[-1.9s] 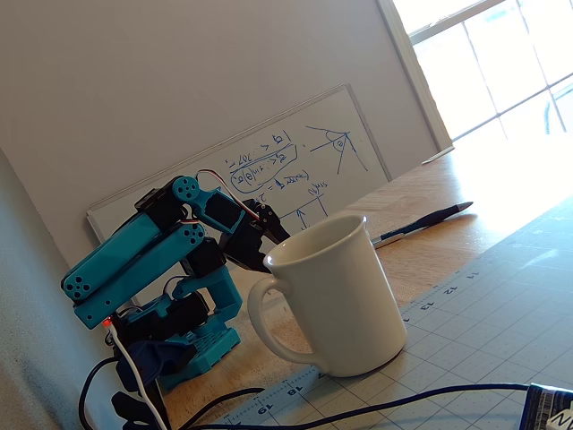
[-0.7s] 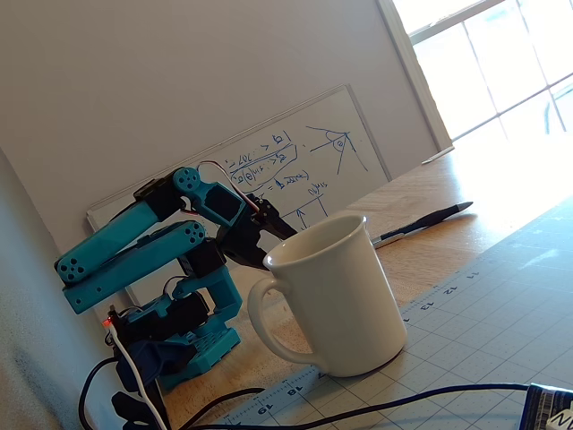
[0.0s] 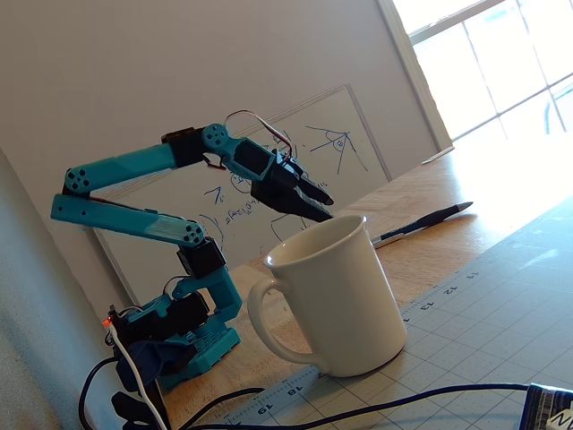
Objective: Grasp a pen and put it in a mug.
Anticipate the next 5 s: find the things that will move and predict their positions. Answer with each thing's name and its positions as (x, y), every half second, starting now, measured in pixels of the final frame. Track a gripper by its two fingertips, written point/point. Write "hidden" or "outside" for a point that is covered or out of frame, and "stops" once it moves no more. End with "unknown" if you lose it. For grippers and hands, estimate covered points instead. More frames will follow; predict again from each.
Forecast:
blue and silver pen: (420, 225) (420, 225) (420, 225) (420, 225) (422, 226) (419, 206) (397, 166) (371, 120) (340, 73) (278, 42) (287, 39)
gripper: (339, 223)/(336, 210) (382, 189)/(376, 179) (410, 204)/(401, 198) (420, 237)/(409, 232) (422, 238)/(417, 236) (426, 224)/(424, 223) (404, 176)/(402, 177) (381, 116)/(380, 121) (349, 66)/(350, 72) (285, 31)/(288, 37) (292, 30)/(295, 36)

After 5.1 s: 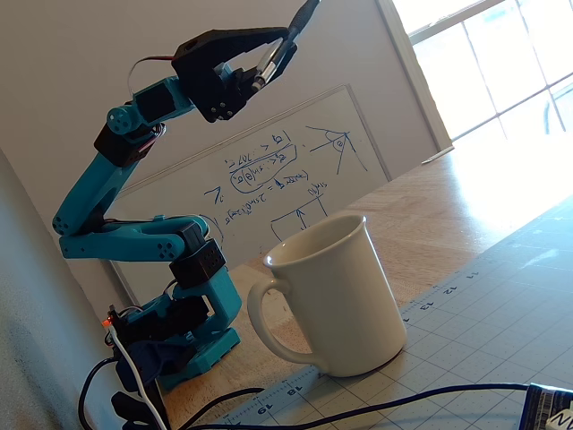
blue and silver pen: (289, 39) (310, 59) (268, 70) (237, 116) (243, 138) (244, 124) (289, 131) (304, 163) (334, 288) stops
gripper: (293, 30)/(296, 36) (316, 60)/(318, 63) (278, 78)/(281, 77) (245, 130)/(249, 128) (266, 183)/(271, 180) (229, 110)/(235, 107) (295, 144)/(299, 141) (307, 174)/(312, 170) (312, 168)/(328, 157) (350, 116)/(350, 110) (353, 152)/(353, 152)

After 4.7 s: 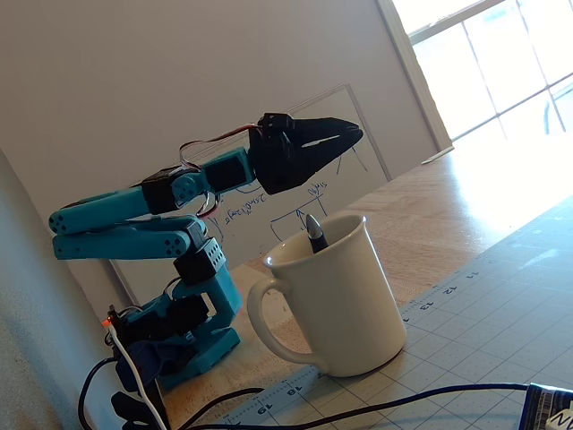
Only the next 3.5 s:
gripper: (363, 128)/(363, 128) (341, 168)/(341, 167) (318, 208)/(318, 207) (303, 259)/(303, 258) (305, 272)/(305, 271) stops

